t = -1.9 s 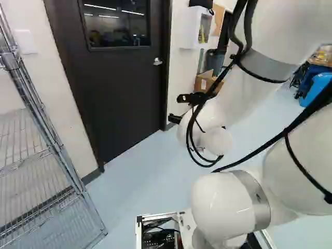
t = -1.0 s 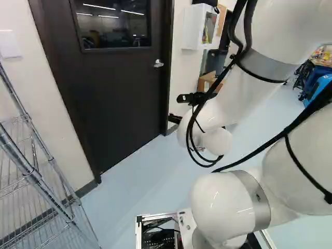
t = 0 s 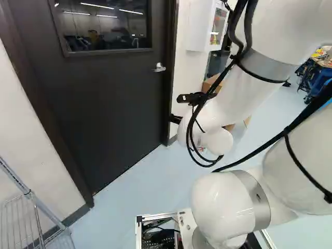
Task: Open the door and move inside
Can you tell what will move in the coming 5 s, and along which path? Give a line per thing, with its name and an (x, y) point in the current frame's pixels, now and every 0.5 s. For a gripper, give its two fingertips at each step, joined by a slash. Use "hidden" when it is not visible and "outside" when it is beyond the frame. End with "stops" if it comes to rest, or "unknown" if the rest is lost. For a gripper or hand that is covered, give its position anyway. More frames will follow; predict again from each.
dark door with window: (101, 80) (95, 84) (91, 90) (95, 93) (101, 91) stops
robot's right gripper: (172, 113)/(194, 112) (172, 113)/(194, 112) (172, 113)/(194, 112) (172, 113)/(194, 112) (172, 113)/(194, 112) (172, 113)/(194, 112) (172, 107)/(195, 106) (170, 98)/(192, 97) (169, 91)/(191, 90) (169, 83)/(191, 83) (168, 77)/(191, 76)

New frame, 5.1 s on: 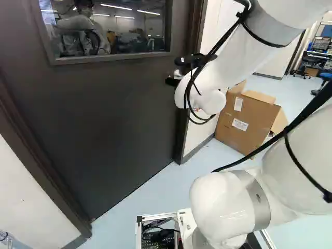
robot's right gripper: (169, 76)/(191, 75) (168, 73)/(190, 70) (164, 72)/(186, 69) (162, 72)/(183, 69) (163, 75)/(183, 69) (161, 75)/(180, 70) (161, 81)/(179, 75) (161, 86)/(179, 81) (161, 91)/(178, 87) stops

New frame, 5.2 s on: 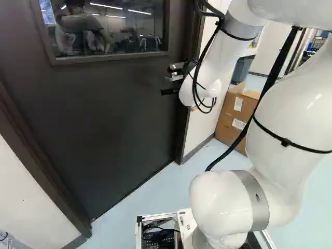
dark door with window: (100, 91) (100, 91) (100, 91) (98, 90) (96, 89) (93, 88) (91, 87) (88, 86) (86, 85) (84, 85) (83, 85)
robot's right gripper: (161, 90)/(179, 86) (161, 86)/(179, 82) (160, 85)/(177, 81) (156, 82)/(173, 78) (152, 80)/(168, 76) (145, 79)/(160, 75) (140, 78)/(156, 74) (135, 77)/(150, 72) (130, 76)/(144, 72) (133, 77)/(148, 72) (135, 79)/(150, 74)

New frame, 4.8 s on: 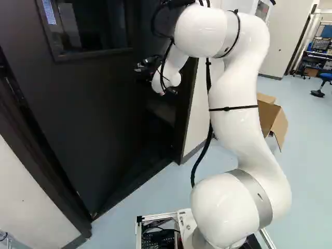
dark door with window: (83, 85) (83, 85) (83, 85) (83, 85) (80, 84) (78, 83) stops
robot's right gripper: (135, 78)/(150, 73) (132, 81)/(148, 75) (126, 84)/(141, 77) (119, 84)/(134, 77) (114, 83)/(128, 76) (116, 85)/(131, 78) (121, 85)/(136, 79) (127, 85)/(144, 80) (135, 85)/(152, 81) (143, 85)/(162, 83) (151, 87)/(170, 85)

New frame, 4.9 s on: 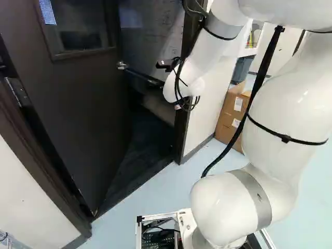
dark door with window: (76, 82) (76, 82) (76, 82) (76, 82) (76, 82) (76, 82) (81, 81) (94, 80) (107, 78) (116, 78) (119, 82)
robot's right gripper: (149, 86)/(168, 84) (157, 88)/(176, 86) (160, 89)/(180, 87) (160, 90)/(181, 88) (162, 92)/(183, 90) stops

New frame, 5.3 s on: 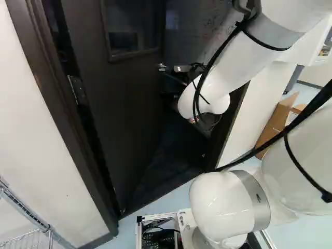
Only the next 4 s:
dark door with window: (120, 85) (116, 89) (113, 93) (119, 95) (118, 99) (116, 100) (114, 99) (110, 98) (106, 97)
robot's right gripper: (162, 92)/(183, 91) (162, 92)/(183, 91) (162, 92)/(183, 91) (162, 92)/(183, 91) (162, 92)/(183, 91) (162, 91)/(183, 90) (157, 89)/(178, 89) (149, 88)/(169, 88) (140, 88)/(160, 87)

